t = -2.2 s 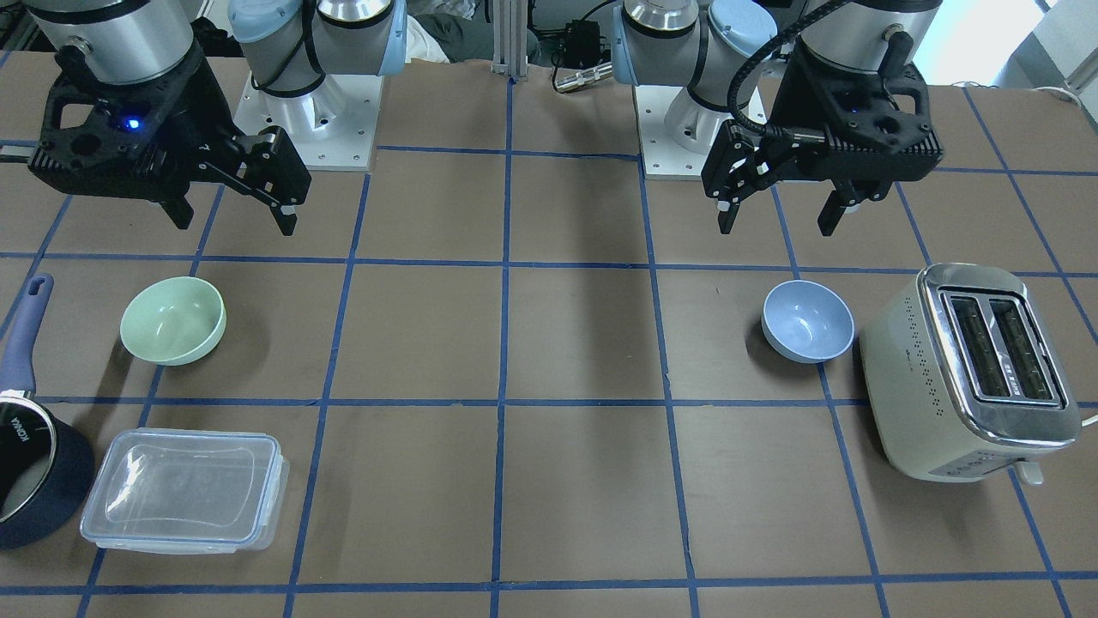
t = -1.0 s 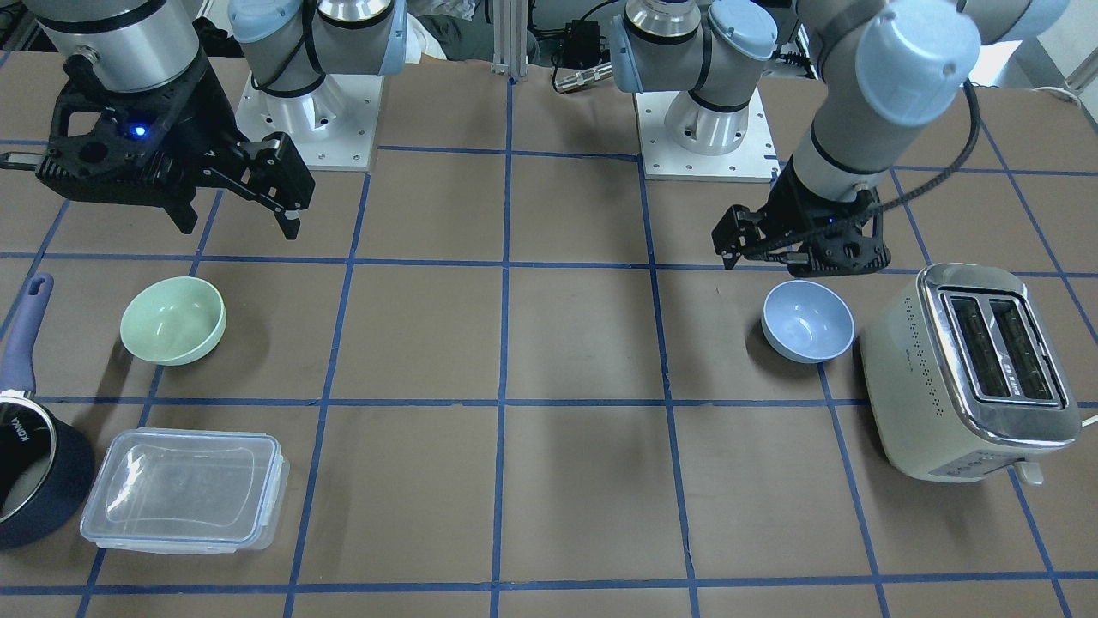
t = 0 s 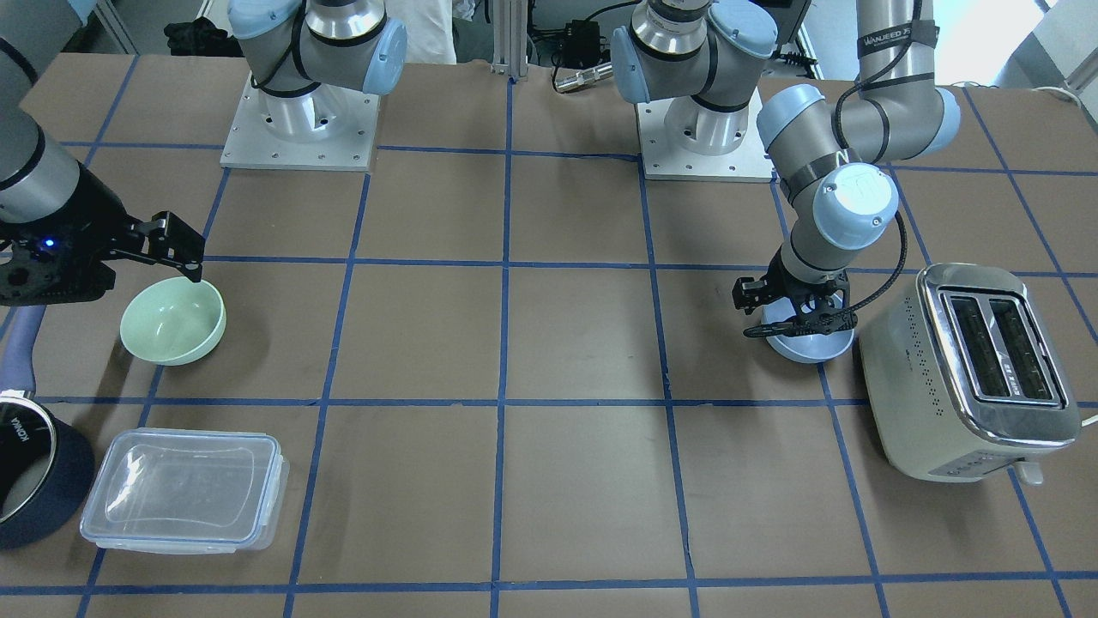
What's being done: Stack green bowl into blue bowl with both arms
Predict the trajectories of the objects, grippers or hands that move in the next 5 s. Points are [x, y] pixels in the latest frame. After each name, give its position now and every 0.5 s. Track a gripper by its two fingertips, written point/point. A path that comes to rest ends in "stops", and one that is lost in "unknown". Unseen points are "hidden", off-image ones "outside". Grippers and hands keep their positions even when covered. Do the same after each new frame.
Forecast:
green bowl: [173, 321] [173, 321] [173, 321] [173, 321] [178, 322] [202, 327] [226, 332] [293, 338] [396, 343] [480, 347] [489, 350]
blue bowl: [808, 321] [751, 332] [693, 343] [632, 354] [533, 354] [521, 359] [510, 364] stops
robot's left gripper: [796, 303]/[746, 310] [762, 318]/[756, 319] [738, 338]/[735, 338] [585, 355]/[581, 355] [481, 353]/[478, 353] [472, 357]/[460, 358] [515, 362]/[458, 362] [702, 334]/[629, 333] [793, 243]/[708, 239] [799, 236]/[712, 232] [801, 234]/[714, 229]
robot's right gripper: [196, 275]/[116, 281] [153, 283]/[83, 290] [148, 313]/[83, 317] [143, 329]/[88, 331] [138, 331]/[125, 331] [129, 330]/[126, 330] [151, 330]/[149, 330] [270, 338]/[267, 337] [383, 327]/[380, 326] [439, 337]/[436, 337] [445, 342]/[442, 342]

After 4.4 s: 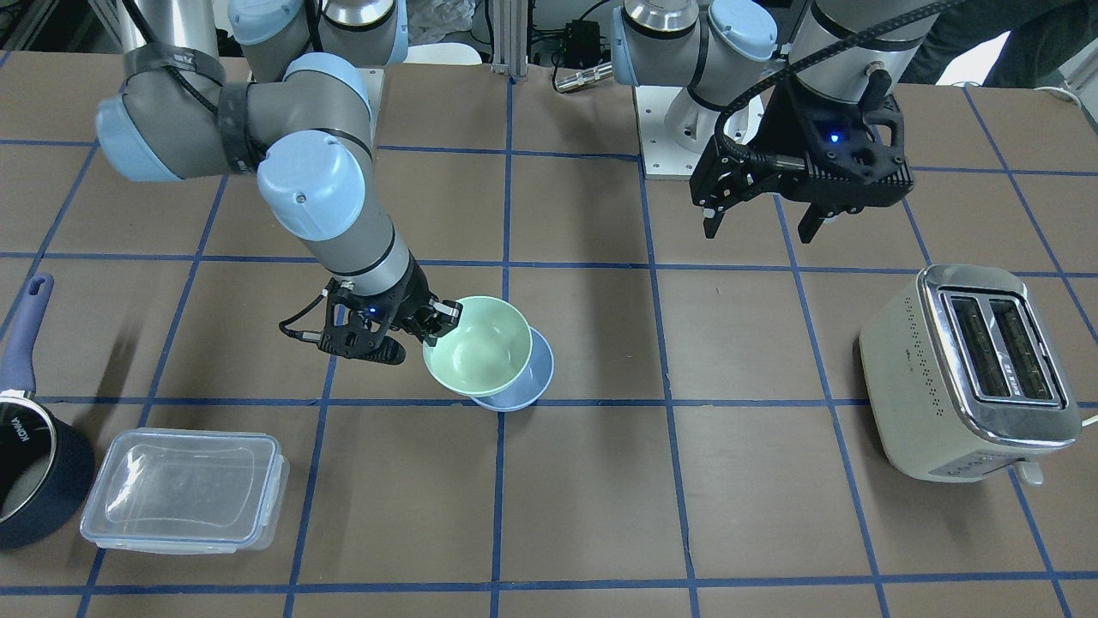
green bowl: [479, 347] [487, 349] [495, 352] [498, 355] stops
robot's right gripper: [431, 337]/[428, 336] [444, 341]/[441, 340] [450, 344]/[447, 344] [458, 349]/[455, 349] [471, 352]/[429, 347] [439, 328]/[368, 317] [435, 261]/[351, 253] [412, 223]/[326, 219] [376, 214]/[291, 209] [324, 223]/[235, 220] [316, 211]/[225, 207]

